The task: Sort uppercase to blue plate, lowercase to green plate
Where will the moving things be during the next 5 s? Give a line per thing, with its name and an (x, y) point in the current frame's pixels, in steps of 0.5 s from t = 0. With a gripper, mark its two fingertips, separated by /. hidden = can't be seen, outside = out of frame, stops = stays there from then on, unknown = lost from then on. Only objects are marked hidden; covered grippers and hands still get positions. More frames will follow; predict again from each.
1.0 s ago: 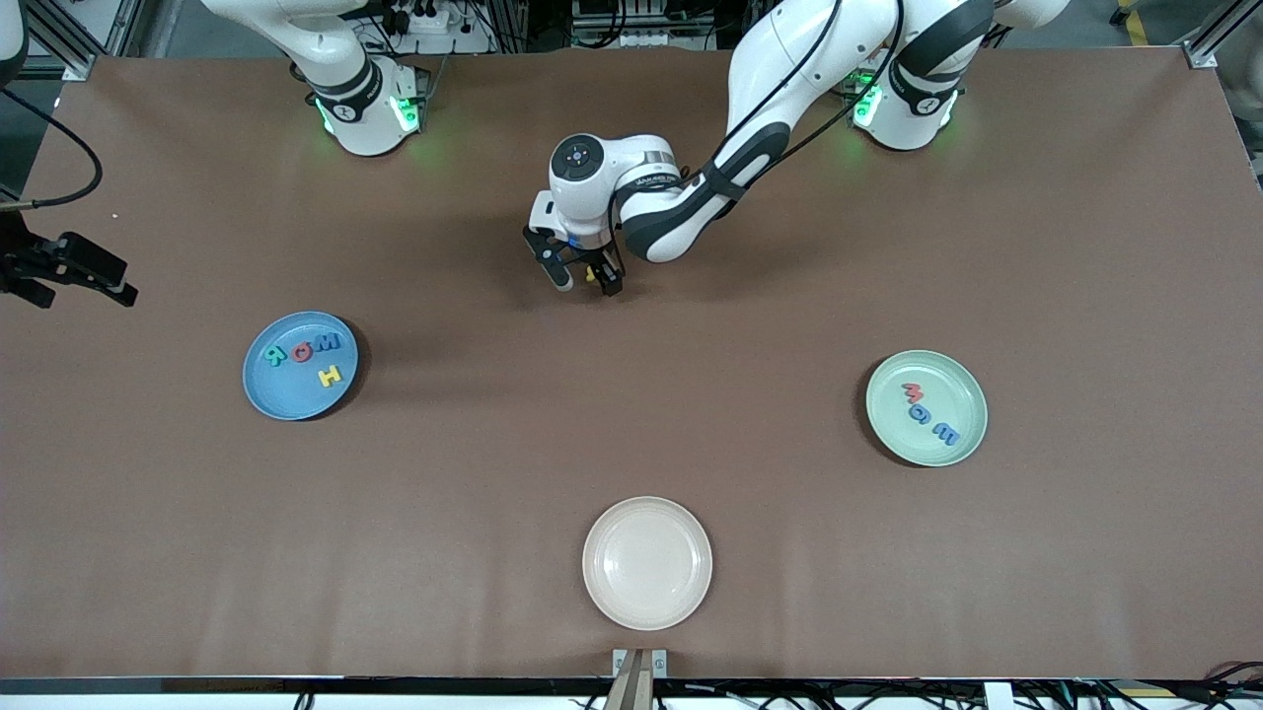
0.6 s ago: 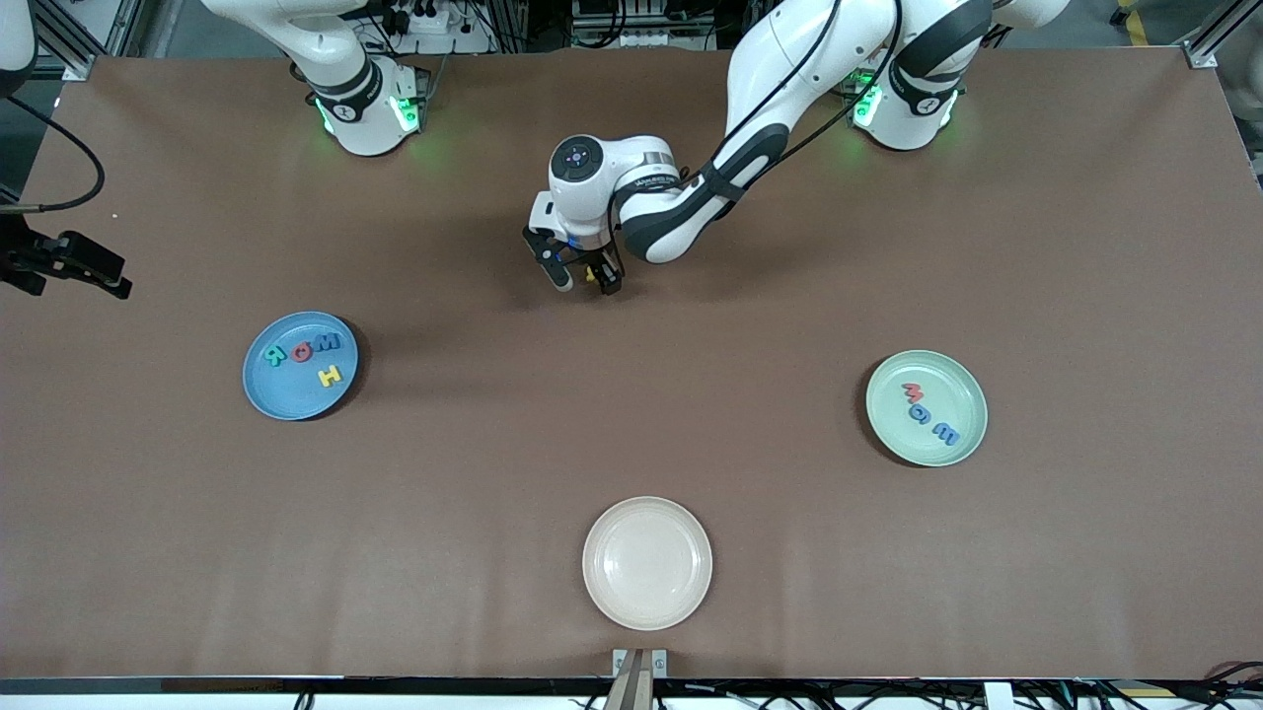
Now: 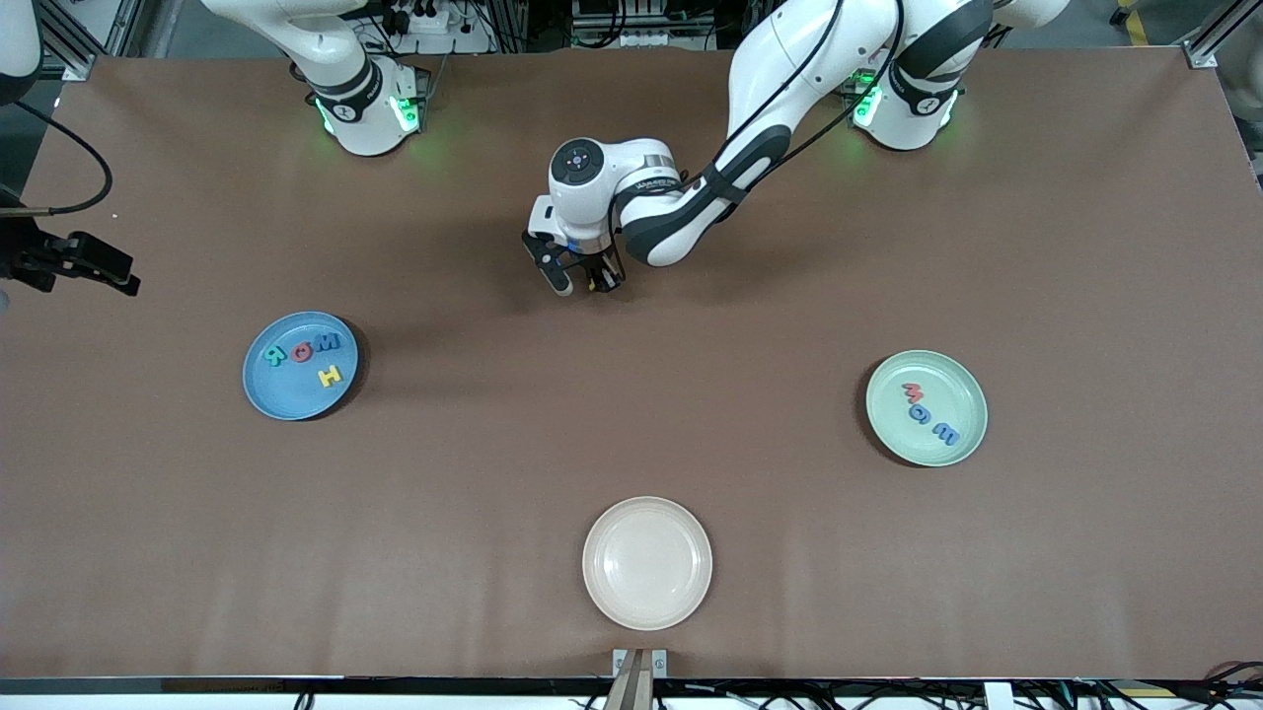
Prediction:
yellow letter: (590, 274) (606, 306) hidden hidden (902, 406) stops
robot's left gripper: (589, 274)/(598, 286) (600, 300)/(608, 310) (691, 337)/(704, 344) (848, 386)/(864, 390) (906, 393)/(921, 396) (902, 401)/(951, 408) (939, 412)/(1004, 421) (978, 373)/(1054, 379) (1007, 329)/(1090, 335) (1040, 298)/(1124, 297) (1046, 293)/(1130, 291)

